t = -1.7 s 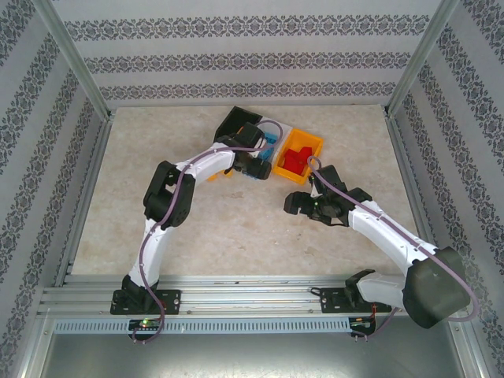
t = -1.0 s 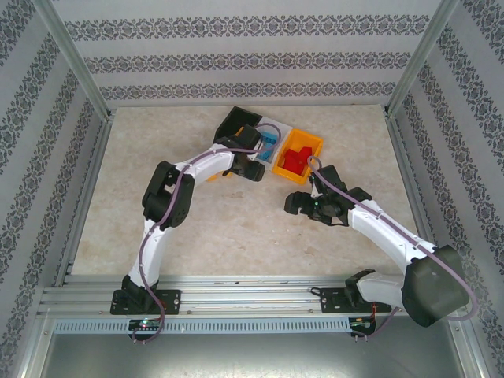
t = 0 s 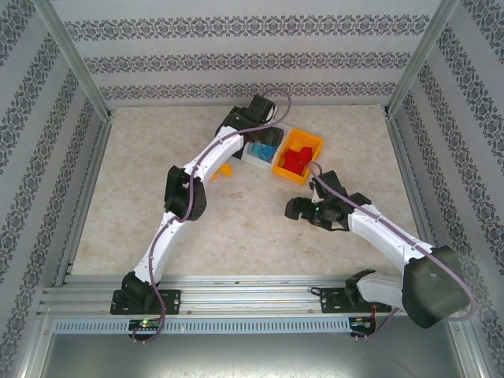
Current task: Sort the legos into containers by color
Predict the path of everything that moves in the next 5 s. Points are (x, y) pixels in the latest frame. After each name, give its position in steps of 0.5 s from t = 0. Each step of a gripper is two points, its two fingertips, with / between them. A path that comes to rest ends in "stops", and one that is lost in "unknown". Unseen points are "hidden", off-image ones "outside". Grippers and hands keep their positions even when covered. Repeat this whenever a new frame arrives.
yellow rectangular lego brick: (225, 169) hidden hidden hidden (225, 169) (230, 172) (238, 181) (241, 185) hidden (244, 182) (251, 174)
robot's left gripper: (257, 131)/(275, 137) (238, 129)/(261, 138) (199, 166)/(225, 174) (205, 167)/(226, 172) (217, 167)/(233, 170) (224, 165)/(237, 168) (223, 185)/(238, 189) (191, 167)/(210, 167) (177, 175)/(198, 173) (179, 176)/(199, 174) (185, 178)/(204, 176)
robot's right gripper: (289, 212)/(311, 219) (289, 210)/(310, 217) (279, 213)/(300, 218) (270, 217)/(291, 221) (270, 218)/(292, 221) (270, 217)/(292, 221) (267, 212)/(289, 215) (237, 190)/(260, 191) (236, 190)/(258, 191) (234, 182)/(249, 183) (245, 181)/(258, 182)

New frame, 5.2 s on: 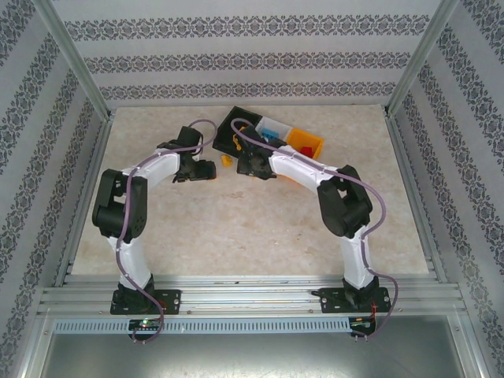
yellow rectangular lego brick: (253, 172) hidden (229, 135) (229, 134) hidden hidden hidden hidden (233, 132) (232, 132) hidden
small yellow lego brick: (226, 161) (226, 161) (226, 161) (226, 161) hidden hidden hidden hidden (234, 127) (235, 125) hidden
yellow square lego brick: (210, 175) (210, 175) (209, 180) (208, 187) (208, 187) (208, 187) (207, 188) (207, 188) (206, 188) hidden (232, 139)
robot's left gripper: (191, 177)/(210, 175) (201, 169)/(219, 167) (202, 173)/(213, 172) (194, 182)/(206, 180) (186, 185)/(199, 183) (186, 188)/(200, 186) (193, 188)/(208, 187) (200, 187)/(216, 187) (204, 185)/(210, 186) (216, 148)/(222, 148) (226, 124)/(245, 125)
robot's right gripper: (245, 169)/(258, 171) (235, 125)/(248, 129) (232, 141)/(250, 143) (215, 149)/(233, 147) (221, 165)/(236, 163) (221, 162)/(233, 161) (227, 160)/(234, 159) (232, 120)/(238, 121) (233, 119)/(247, 123) (246, 128)/(261, 133) (301, 151)/(324, 158)

